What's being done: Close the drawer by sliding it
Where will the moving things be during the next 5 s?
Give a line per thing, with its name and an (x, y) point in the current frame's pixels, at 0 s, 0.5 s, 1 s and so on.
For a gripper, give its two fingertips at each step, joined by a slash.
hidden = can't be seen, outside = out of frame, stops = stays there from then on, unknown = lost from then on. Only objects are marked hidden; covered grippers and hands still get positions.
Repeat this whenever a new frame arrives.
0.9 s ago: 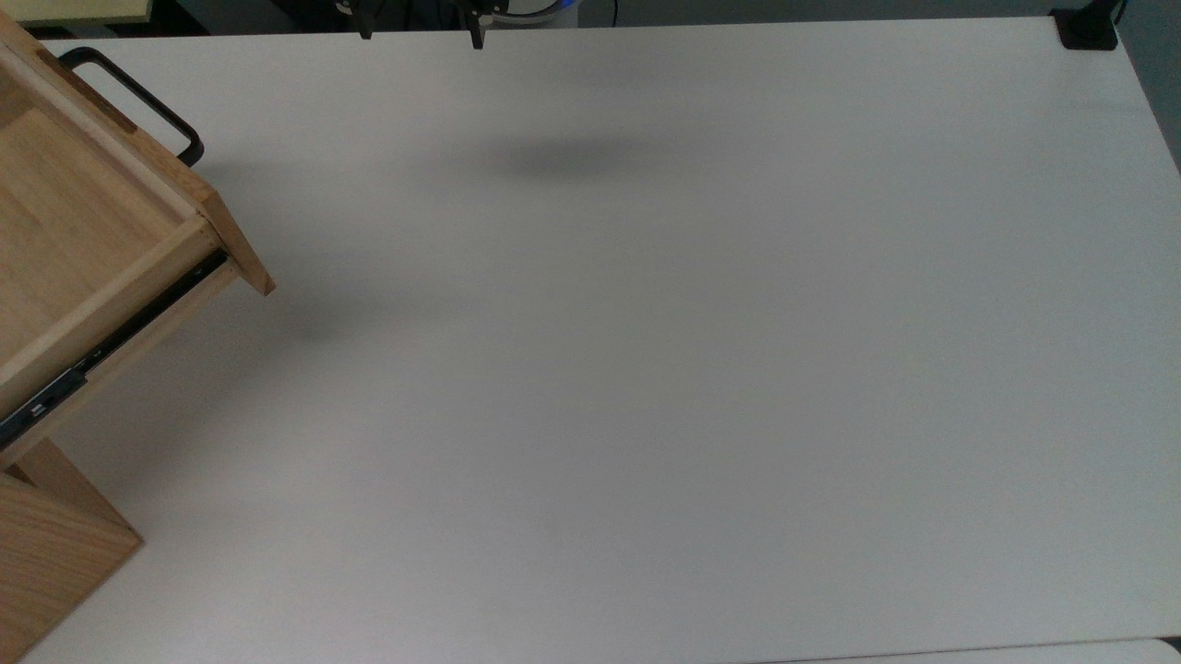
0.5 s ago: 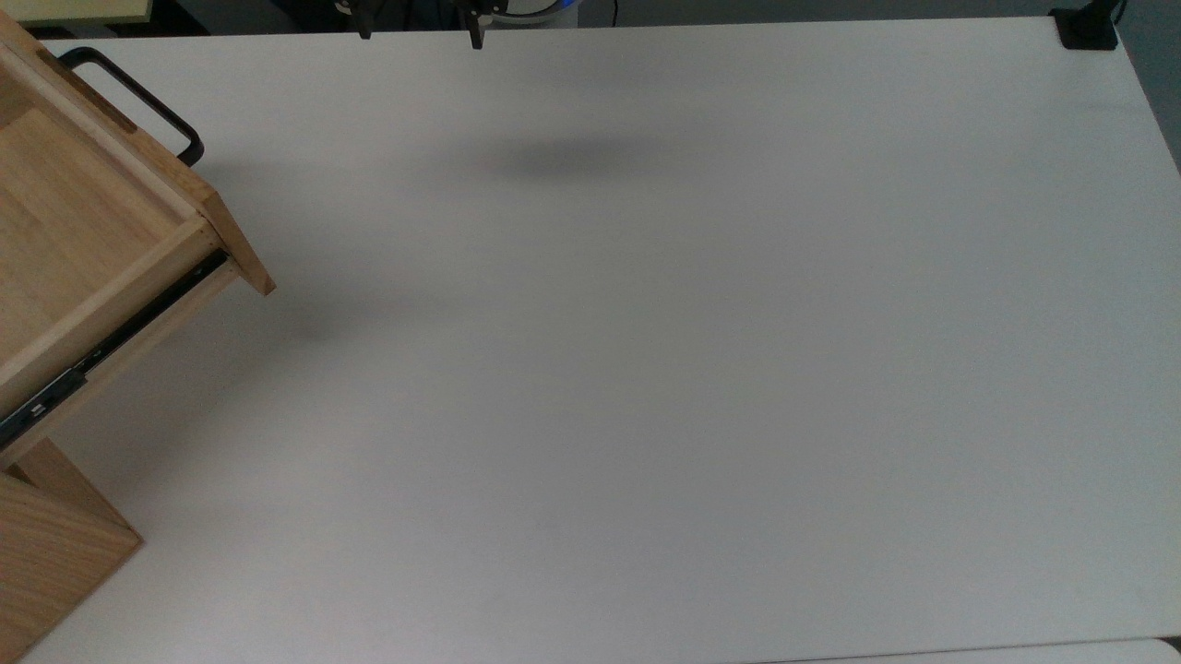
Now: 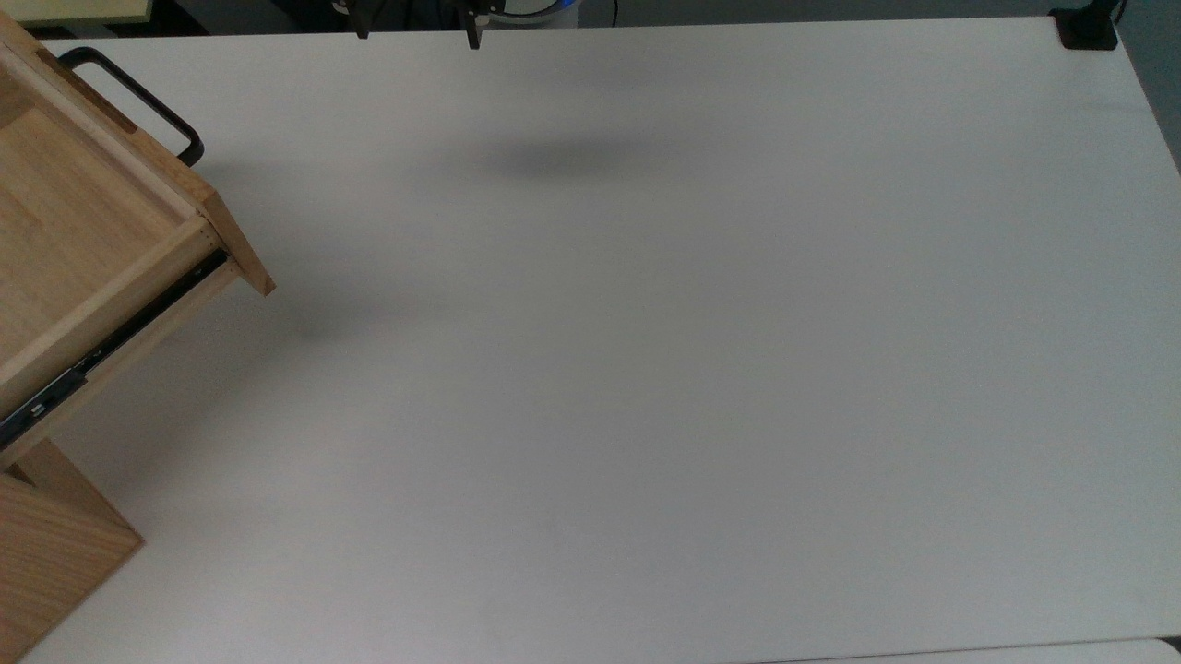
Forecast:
wooden drawer with black handle: (89, 236) (89, 236) (89, 236) (82, 245) (45, 337) (22, 424) (19, 441) stops
gripper: (369, 35)/(470, 45) (375, 49)/(419, 64) (291, 73)/(312, 88) (207, 167)/(217, 176) (73, 250)/(83, 261) outside outside outside outside (226, 178)/(279, 203) (373, 100)/(474, 113)

